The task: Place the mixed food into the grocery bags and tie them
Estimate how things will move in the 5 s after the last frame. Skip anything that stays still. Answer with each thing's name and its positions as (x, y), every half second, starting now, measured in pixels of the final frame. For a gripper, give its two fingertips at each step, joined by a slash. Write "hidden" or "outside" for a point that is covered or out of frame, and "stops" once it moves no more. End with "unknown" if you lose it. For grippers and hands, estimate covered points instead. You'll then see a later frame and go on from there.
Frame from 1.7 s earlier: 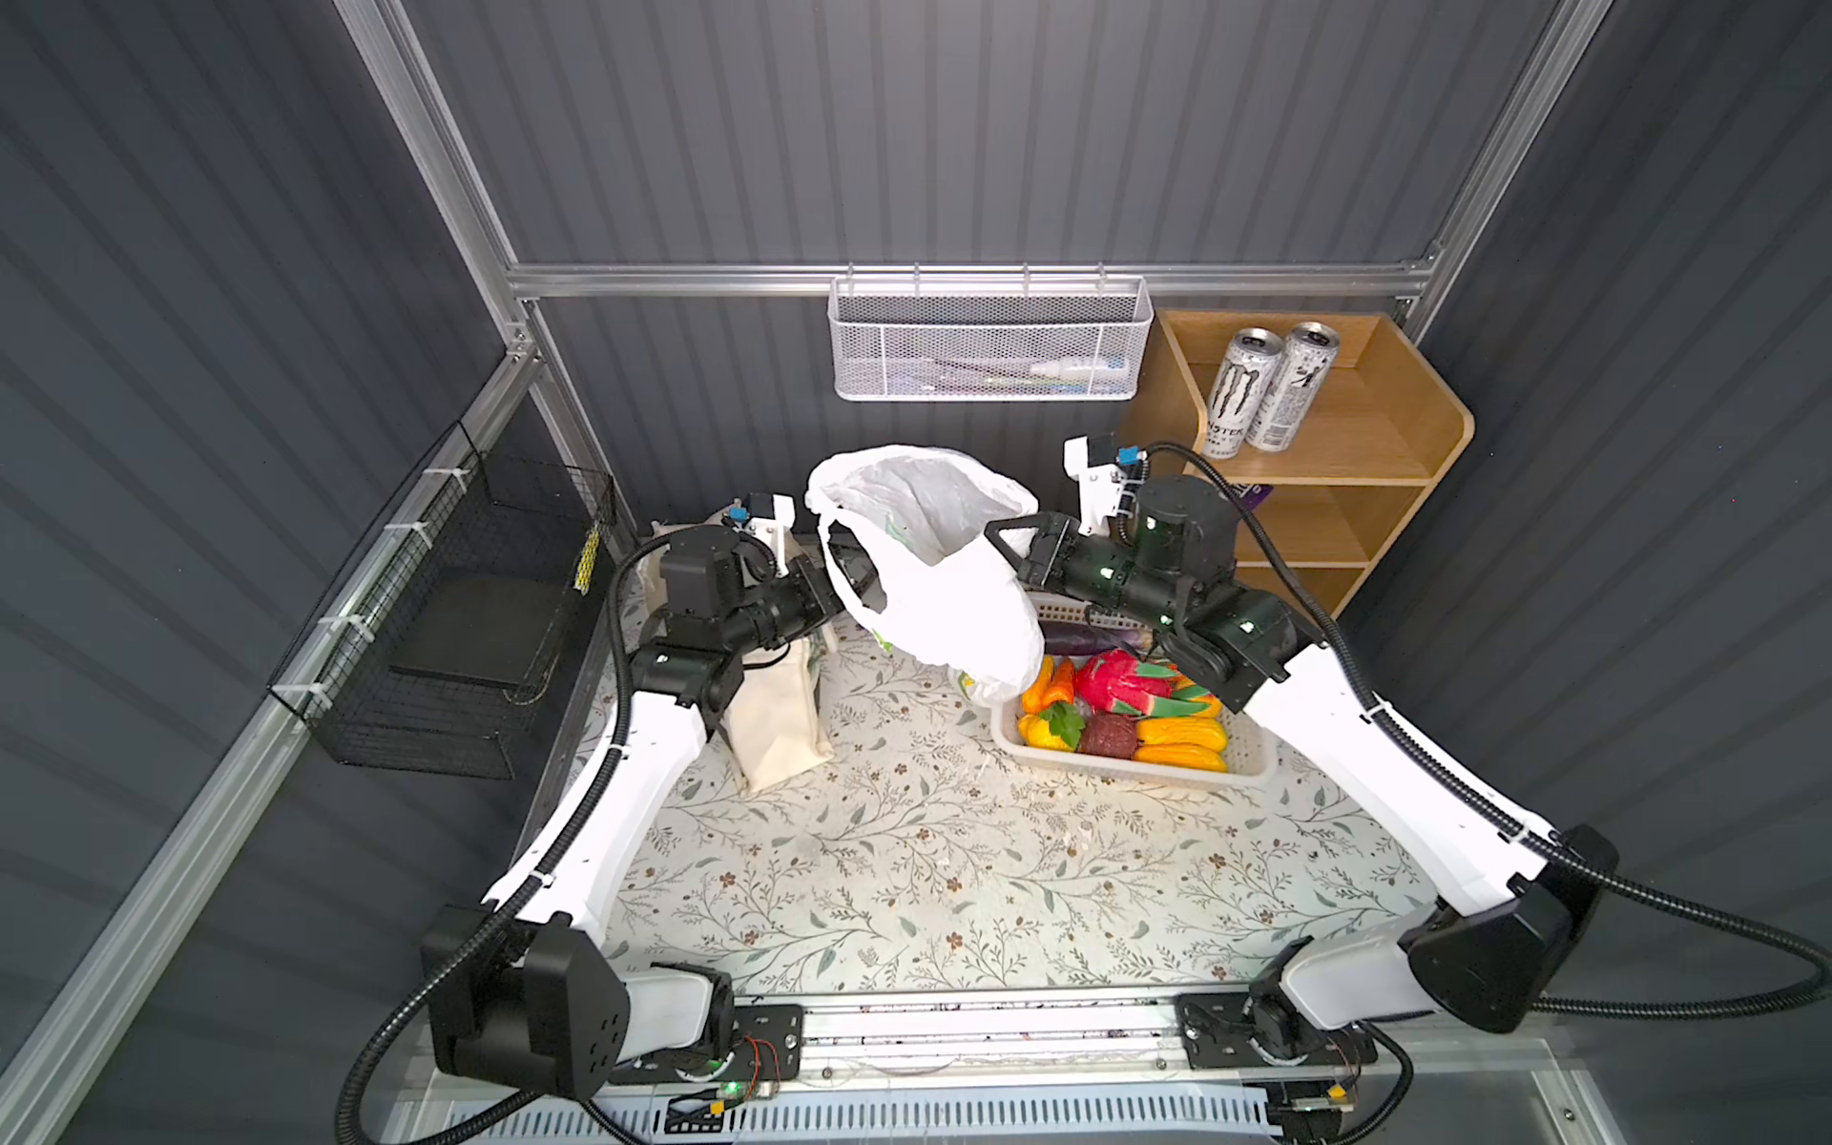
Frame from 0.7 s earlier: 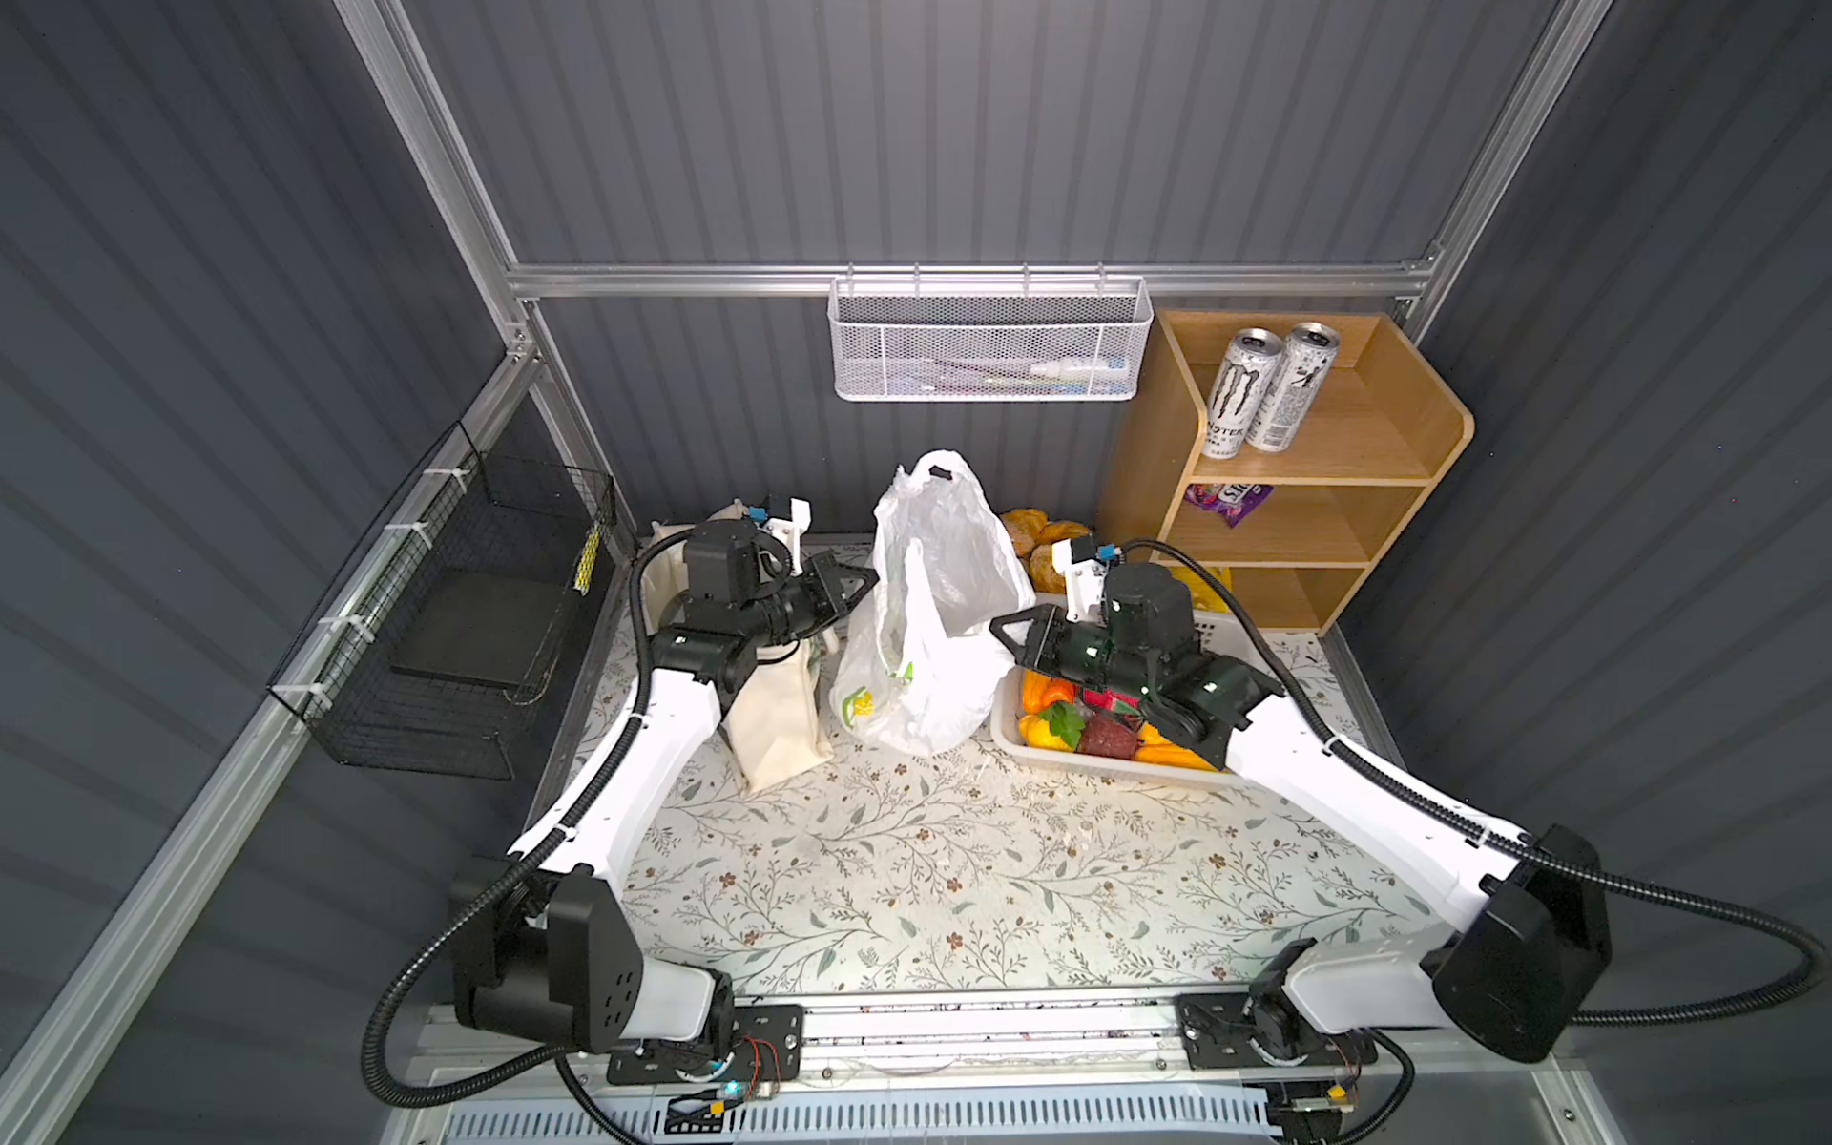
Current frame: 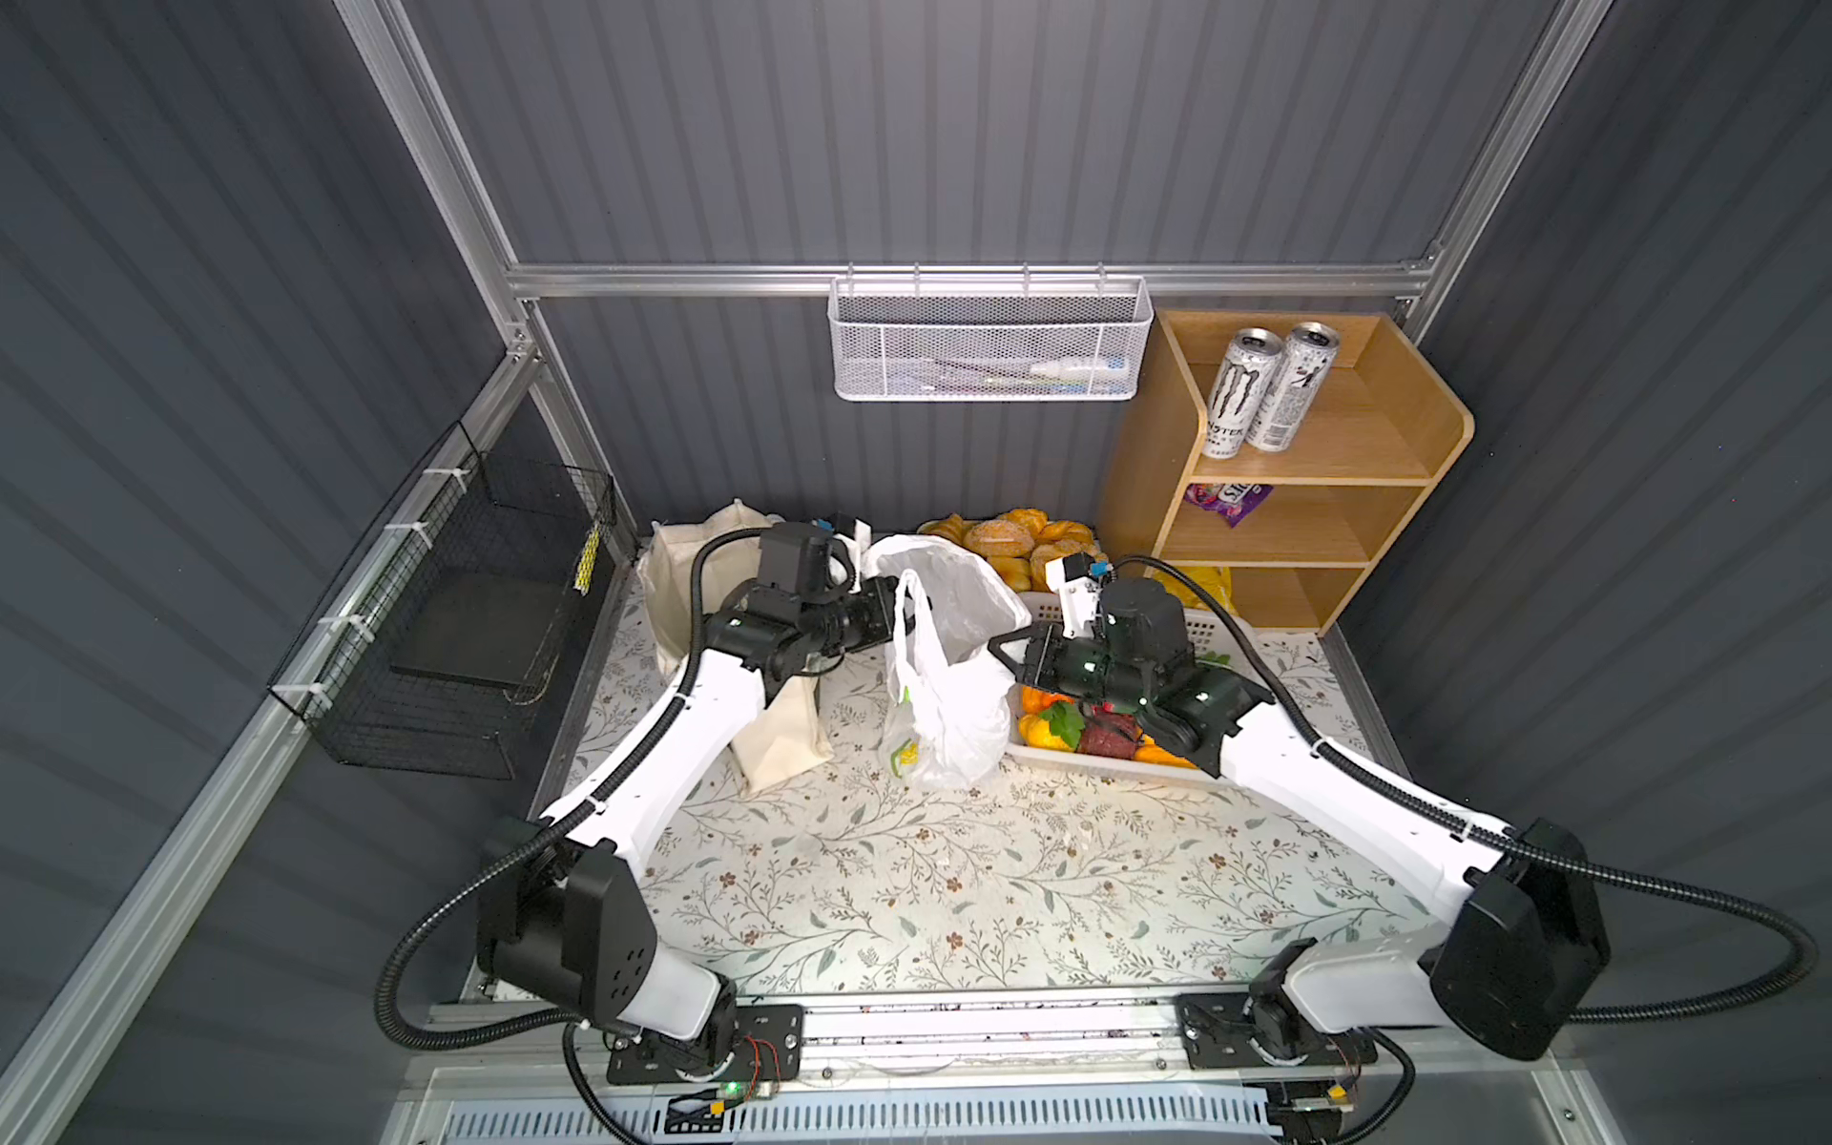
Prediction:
orange carrot with green top: (1062, 701) (1062, 701) (1062, 701) (1062, 701) (1062, 701) (1062, 701) (1062, 701) (1063, 700) (1066, 694) (1071, 684) (1102, 636)
right gripper: (988, 641)/(990, 650) (988, 648)/(990, 657) (988, 652)/(990, 660) (994, 654)/(997, 663) (1059, 635)/(1072, 657) (1091, 635)/(1110, 670) (1076, 659)/(1094, 698) (1063, 687)/(1082, 717) (1066, 689)/(1080, 711) (1071, 681)/(1079, 696) (1088, 647)/(1093, 661)

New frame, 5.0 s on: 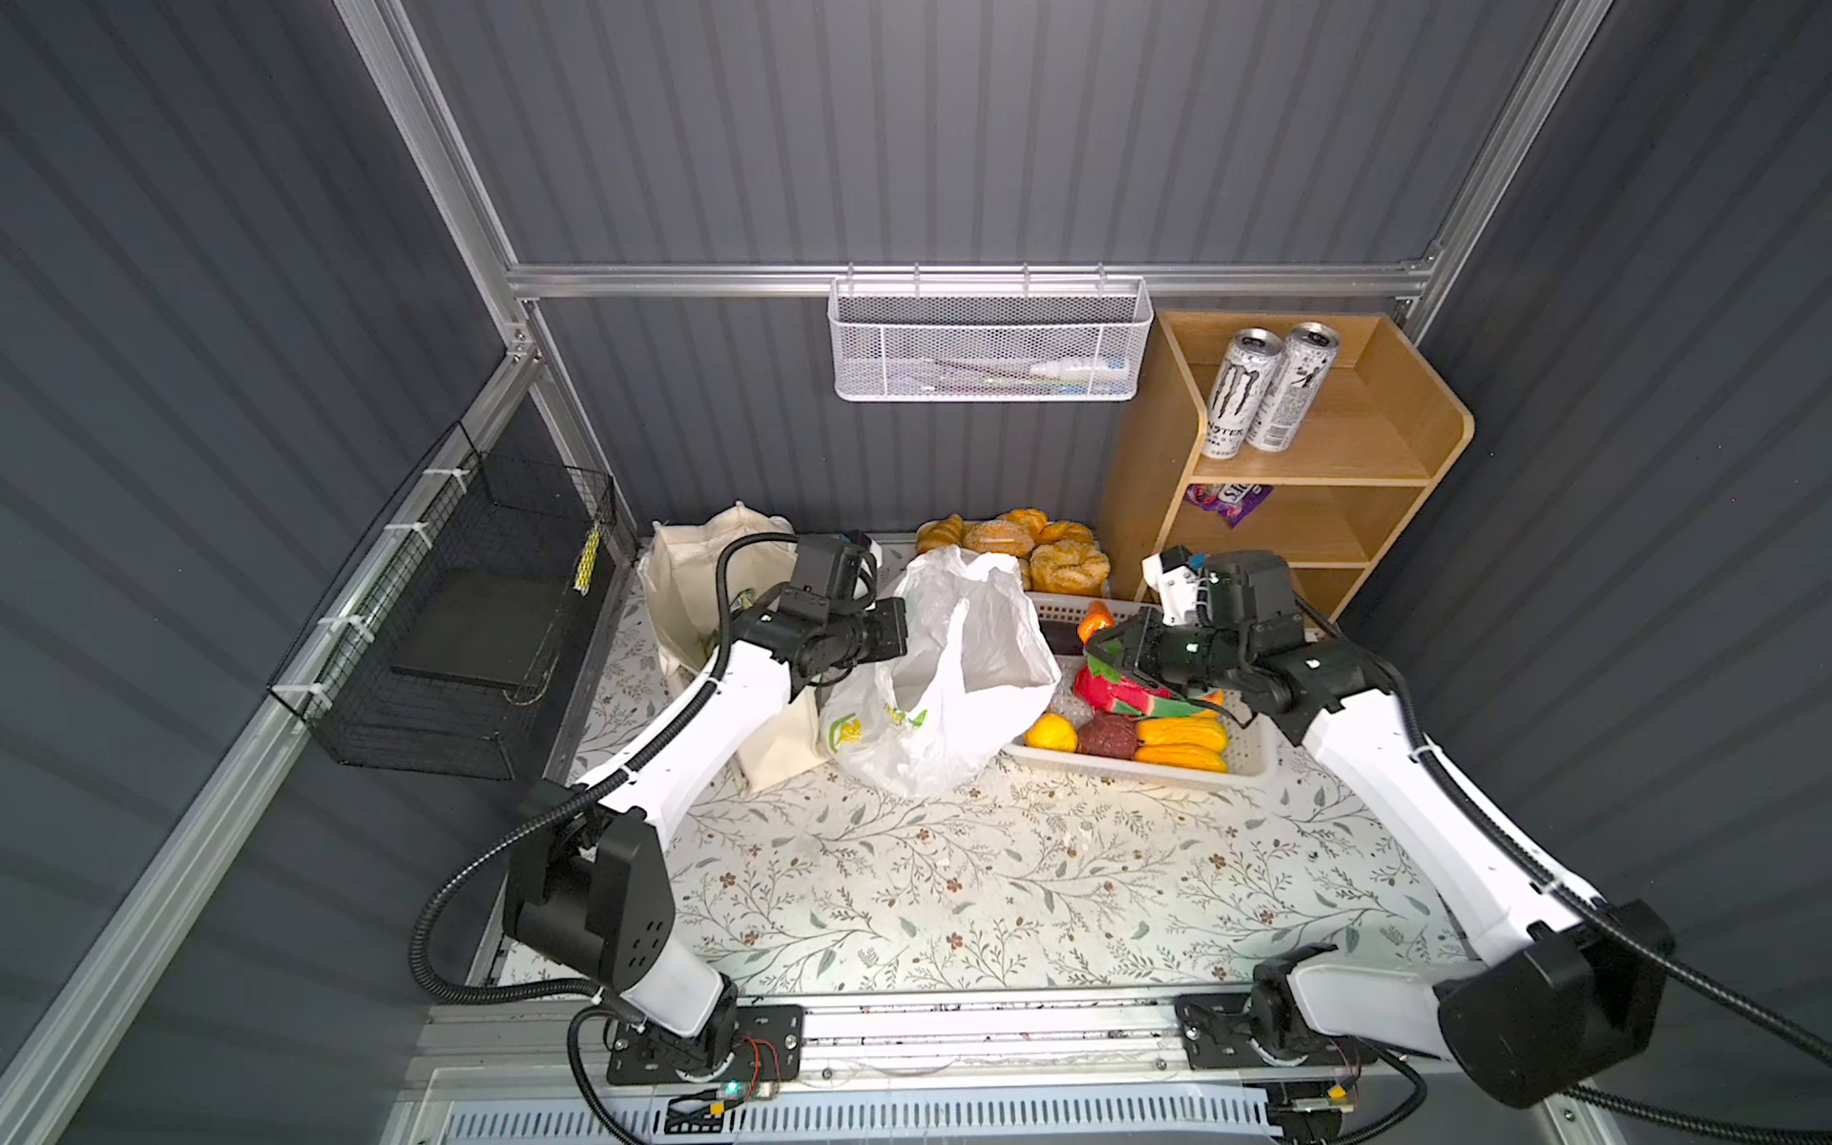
orange carrot with green top: (1102, 635) (1112, 631) (1054, 656) (1001, 672) (970, 677) (948, 681) stops
right gripper: (1088, 647)/(1094, 661) (1104, 654)/(1108, 668) (1054, 669)/(1057, 683) (989, 656)/(996, 671) (1033, 643)/(1052, 673) (1085, 625)/(1115, 667) (1050, 593)/(1083, 635) (1033, 602)/(1067, 648) (1033, 607)/(1066, 655) stops

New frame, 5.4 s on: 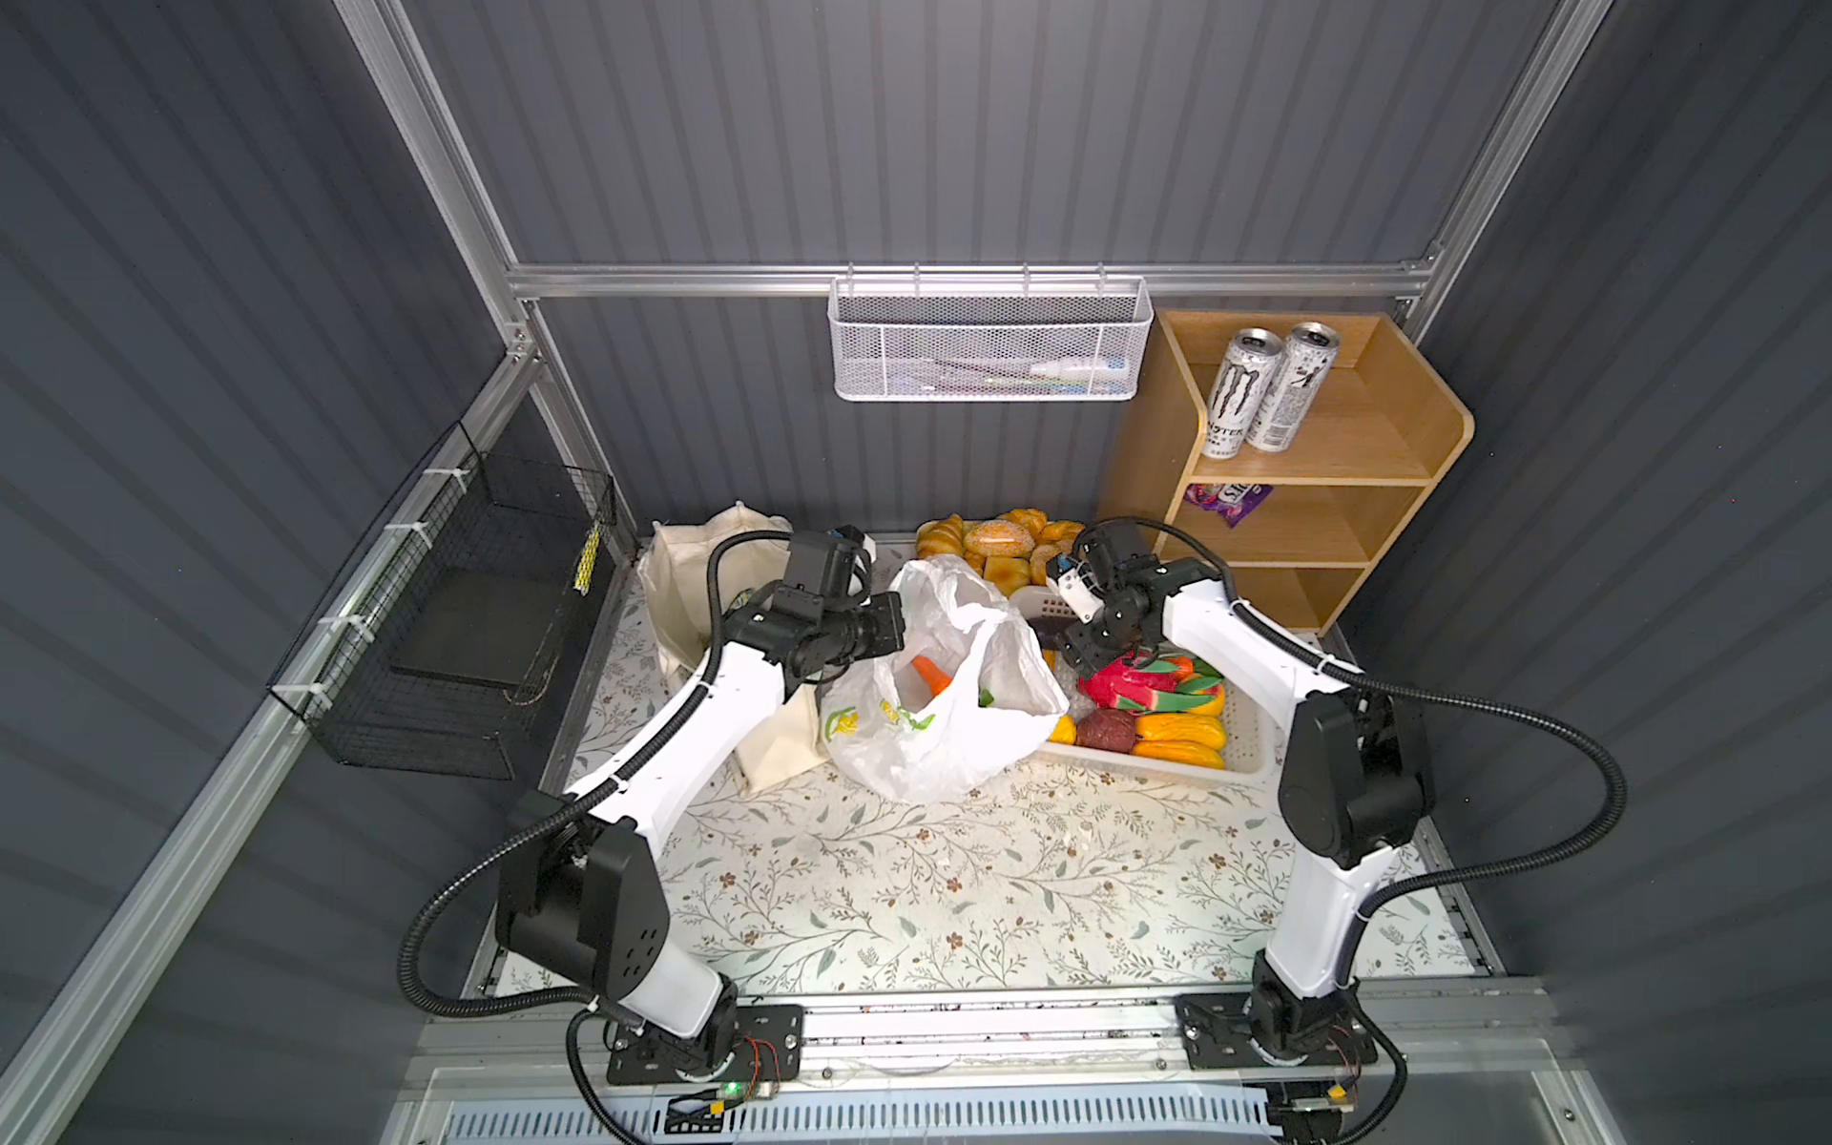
purple eggplant: (1079, 635) (1078, 638) (1076, 641) (1076, 641) (1096, 587) (1086, 630) (1056, 661) (1032, 629) hidden hidden hidden
right gripper: (1053, 624)/(1082, 667) (1051, 628)/(1079, 666) (1048, 635)/(1073, 670) (1053, 635)/(1073, 664) (1073, 584)/(1102, 613) (1075, 635)/(1098, 666) (1044, 662)/(1056, 686) (1021, 641)/(1032, 669) (990, 661)/(1010, 704) (976, 671)/(1004, 721) (969, 658)/(996, 690)

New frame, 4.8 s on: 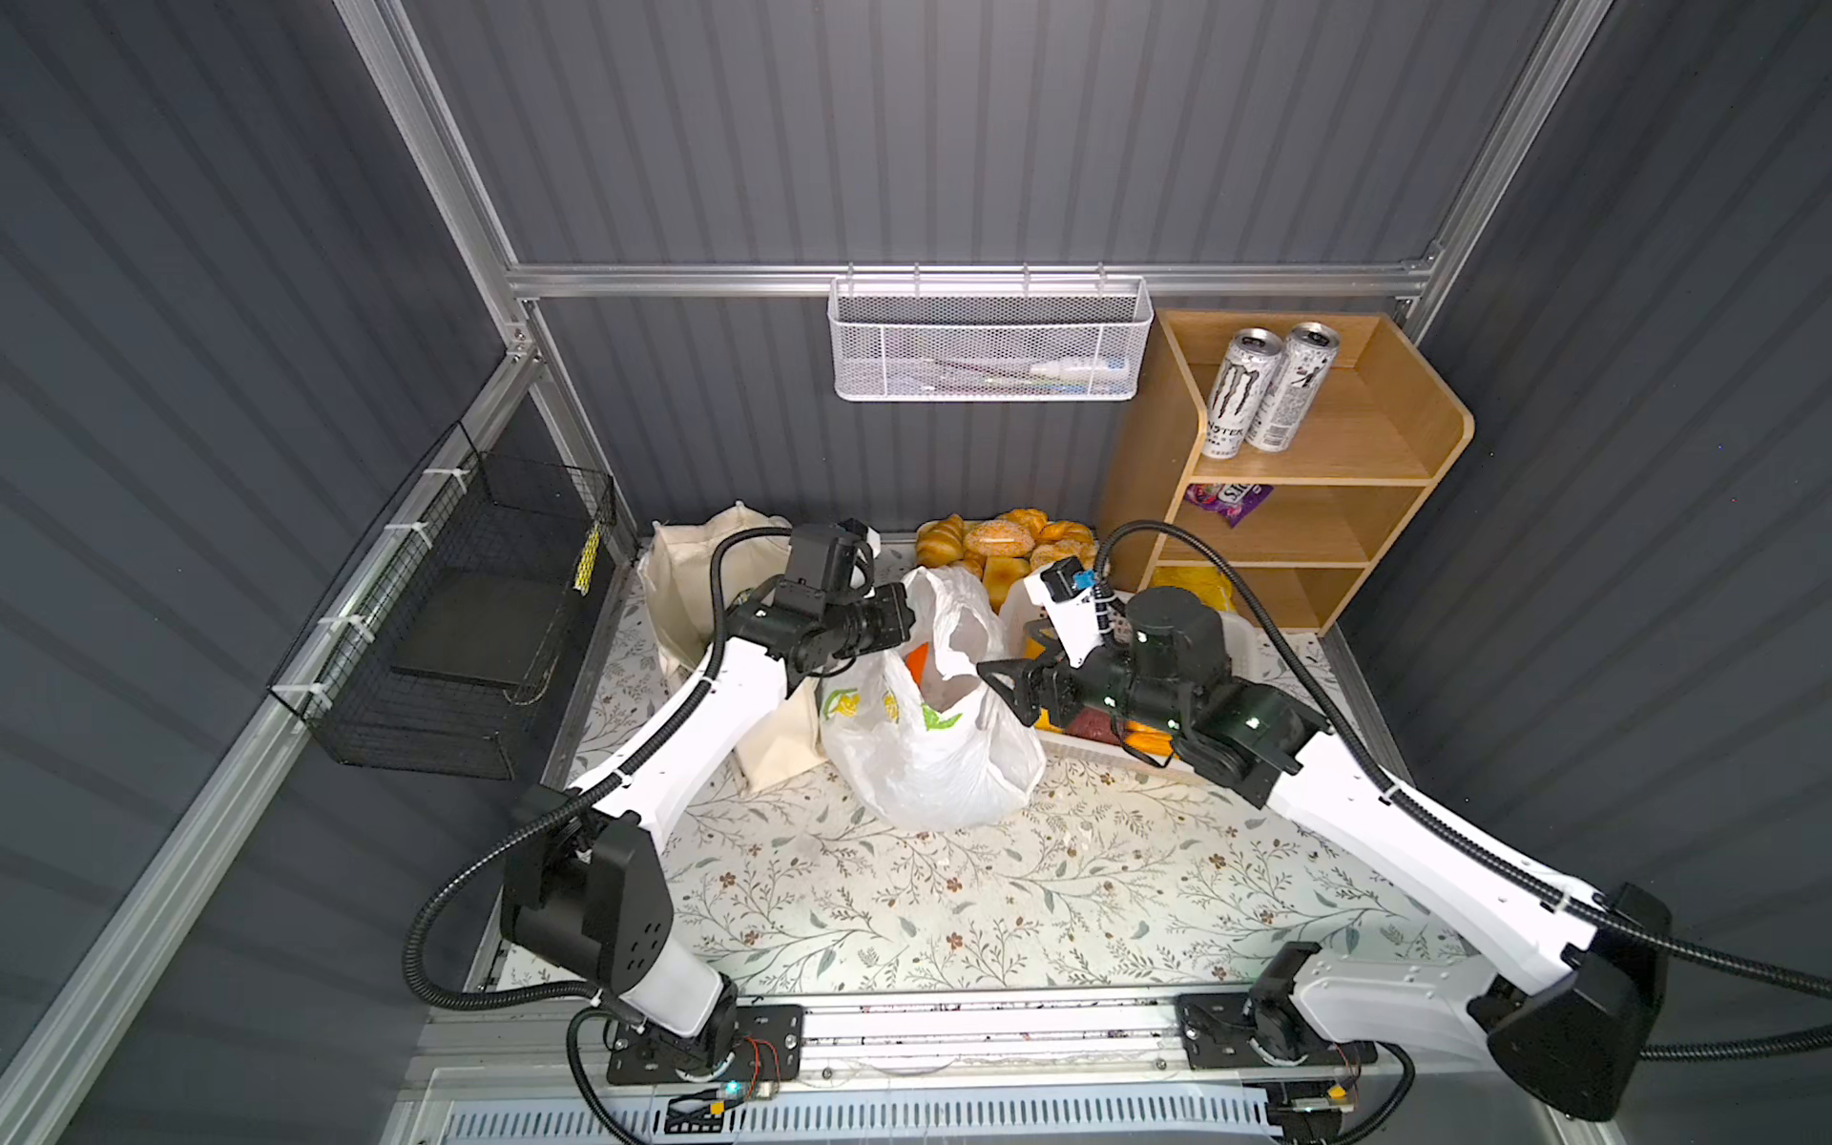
white plastic bag: (933, 713) (933, 713) (936, 693) (953, 696) (965, 696) (967, 696) (970, 696) (962, 690) (953, 687) (952, 683) (948, 661)
left gripper: (916, 607)/(916, 627) (919, 604)/(919, 624) (902, 524)/(899, 564) (1007, 662)/(1007, 677) (1045, 696)/(1033, 727) (1062, 701)/(1050, 730) (1076, 667)/(1068, 701) (1060, 702)/(1052, 725) (1056, 718)/(1048, 739) (1042, 686)/(1036, 706) (916, 521)/(919, 541)
right gripper: (976, 664)/(1002, 704) (959, 650)/(988, 670) (1005, 555)/(1011, 567) (1006, 561)/(1011, 570) (1011, 561)/(1016, 570) (1019, 555)/(1025, 564) (1019, 564)/(1025, 572) (1035, 567)/(1041, 575) (1039, 567)/(1044, 576) (1046, 566)/(1051, 575) (1094, 550)/(1099, 561)

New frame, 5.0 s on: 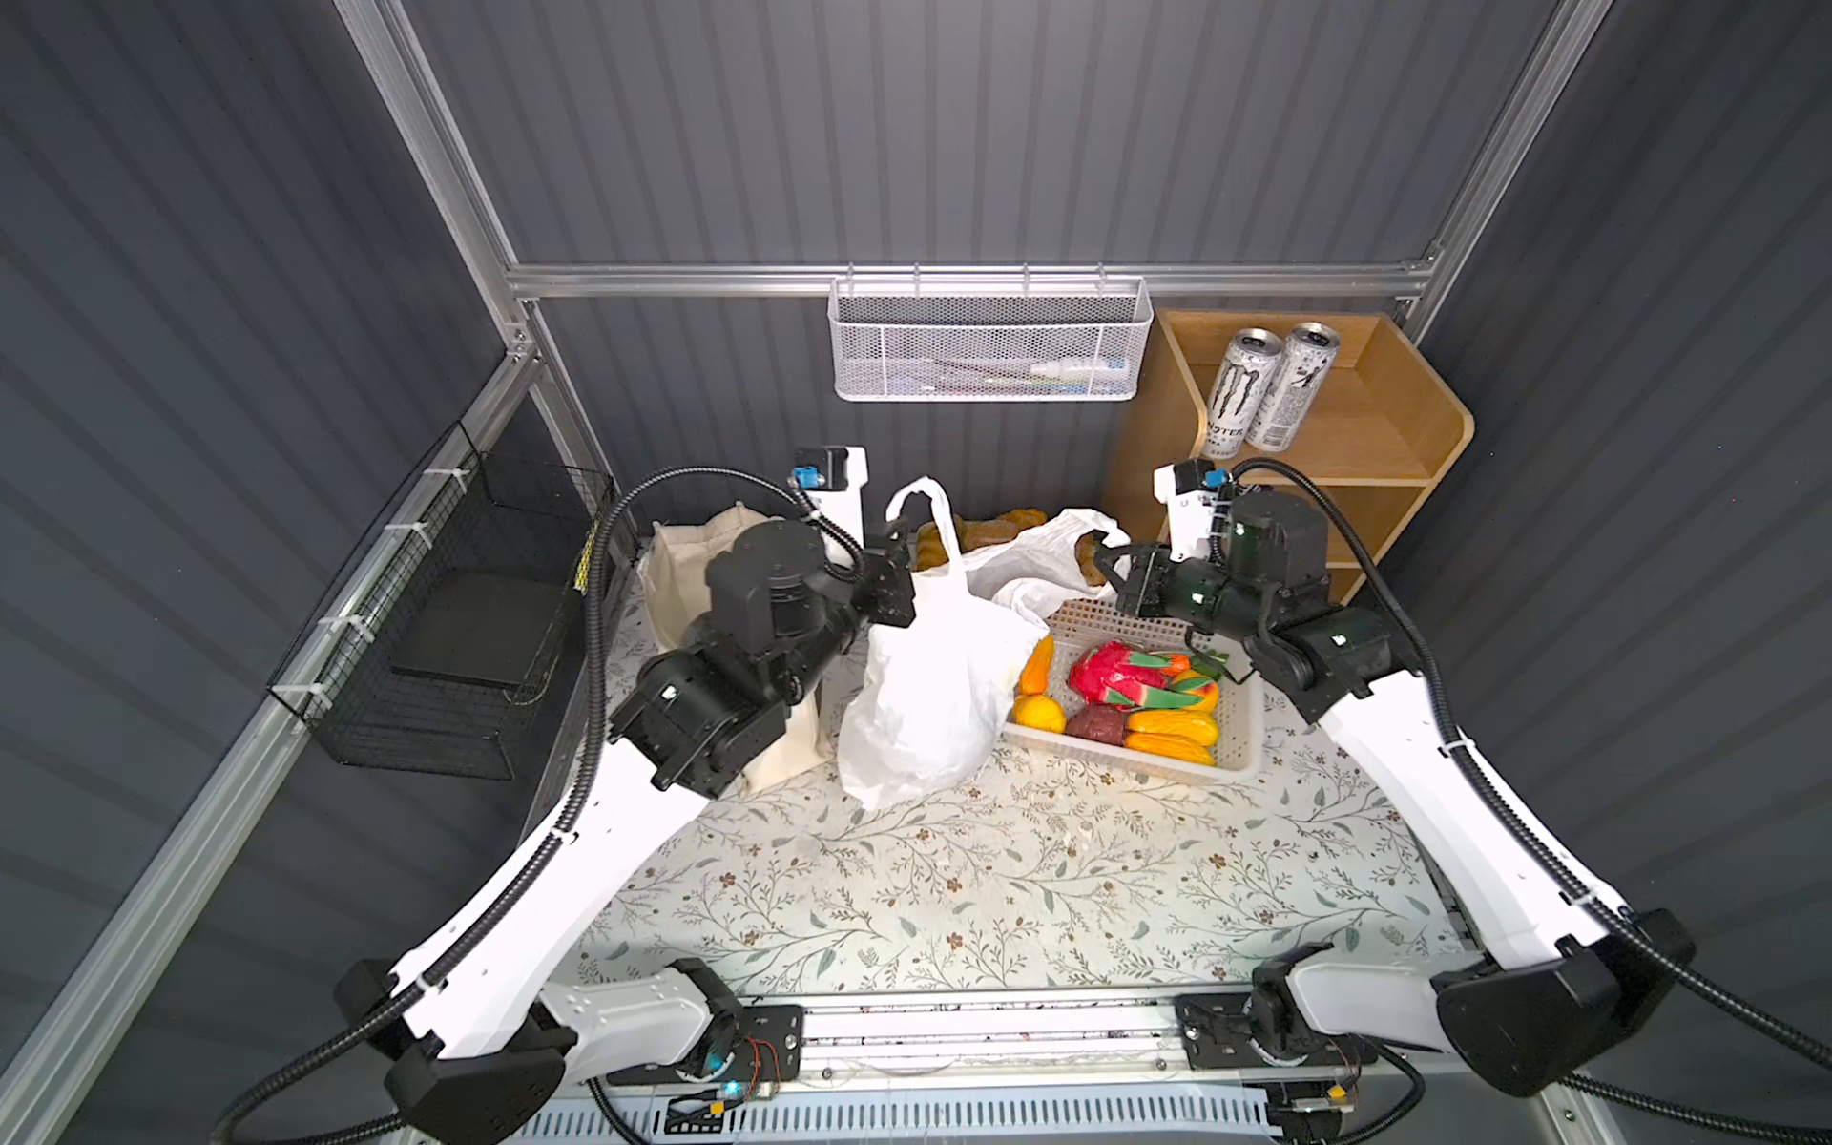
white plastic bag: (948, 661) (945, 656) (907, 696) (915, 712) (942, 702) (986, 684) (1038, 669) (1050, 673) (1047, 669) (1041, 662) (1028, 687)
white produce basket: (1125, 684) (1125, 684) (1122, 684) (1150, 688) (1226, 697) (1257, 701) stops
left gripper: (916, 521)/(919, 541) (916, 527)/(922, 544) (899, 590)/(905, 607) (918, 596)/(923, 613) (945, 589)/(949, 607) (977, 569)/(980, 583) (1002, 559)/(1005, 567) (1012, 565)/(1016, 573) (997, 558)/(1010, 570) (930, 526)/(972, 553) (972, 553)/(1017, 583)
right gripper: (1094, 550)/(1099, 561) (1111, 570)/(1116, 581) (962, 593)/(967, 604) (982, 628)/(990, 639) (1062, 629)/(1068, 641) (1114, 586)/(1120, 597) (1107, 560)/(1118, 578) (1054, 548)/(1069, 572) (1030, 540)/(1042, 554) (1056, 524)/(1059, 536) (1018, 526)/(1021, 538)

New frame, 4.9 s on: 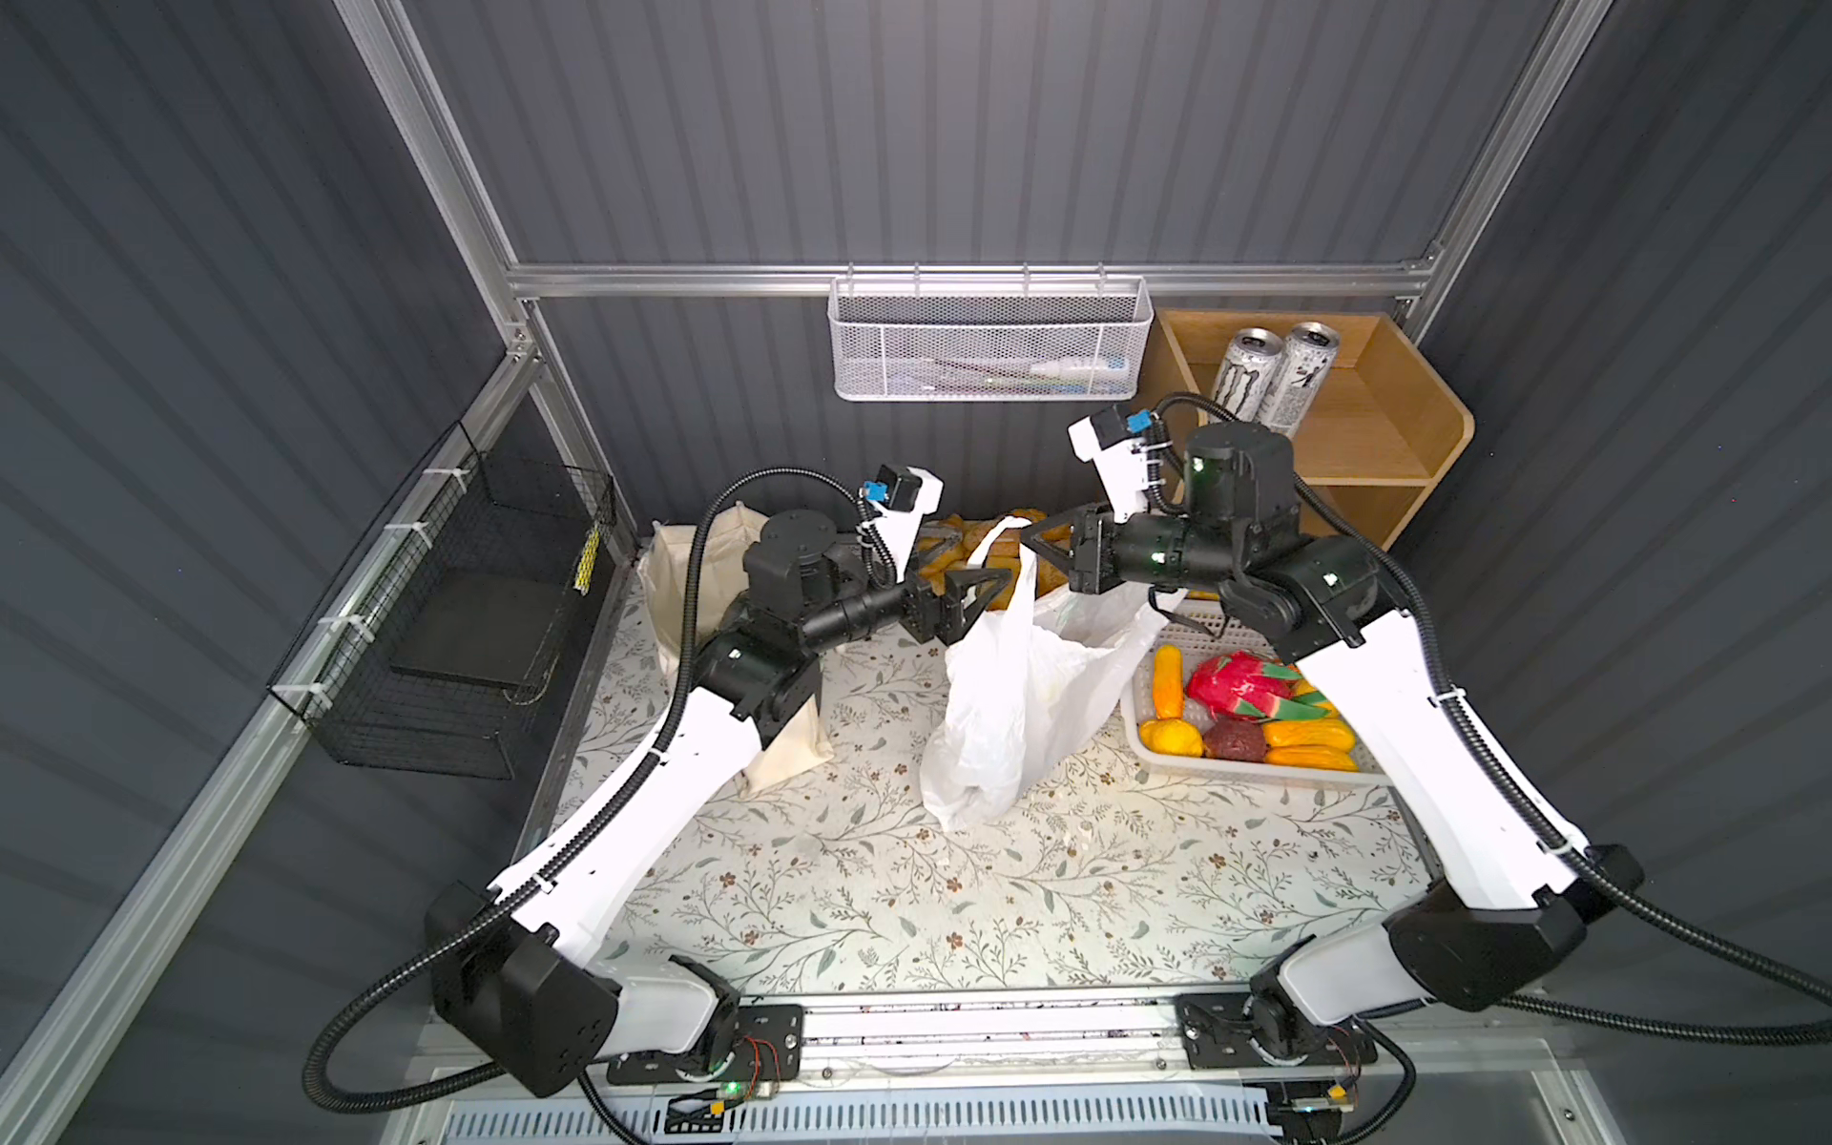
white plastic bag: (1028, 687) (1028, 687) (1011, 664) (1023, 650) (1044, 670) (1037, 678) (1033, 682) (1033, 686) (1033, 687) (1032, 686) (1034, 665)
left gripper: (962, 547)/(1011, 578) (1012, 580)/(1044, 602) (999, 562)/(1015, 577) (1009, 555)/(1012, 567) (1041, 575)/(1041, 585) (985, 552)/(1012, 572) (972, 541)/(1023, 580) (991, 548)/(1033, 577) (1000, 561)/(1030, 584) (1003, 578)/(1019, 596) (1013, 575)/(1018, 584)
right gripper: (1019, 527)/(1022, 538) (1014, 524)/(1020, 536) (1043, 516)/(1073, 555) (1056, 501)/(1076, 551) (1027, 487)/(1029, 514) (1015, 487)/(1022, 501) (1016, 500)/(1022, 510) (1014, 506)/(1020, 514) (1013, 505)/(1019, 514) (1015, 503)/(1024, 517) (1040, 480)/(1038, 511)

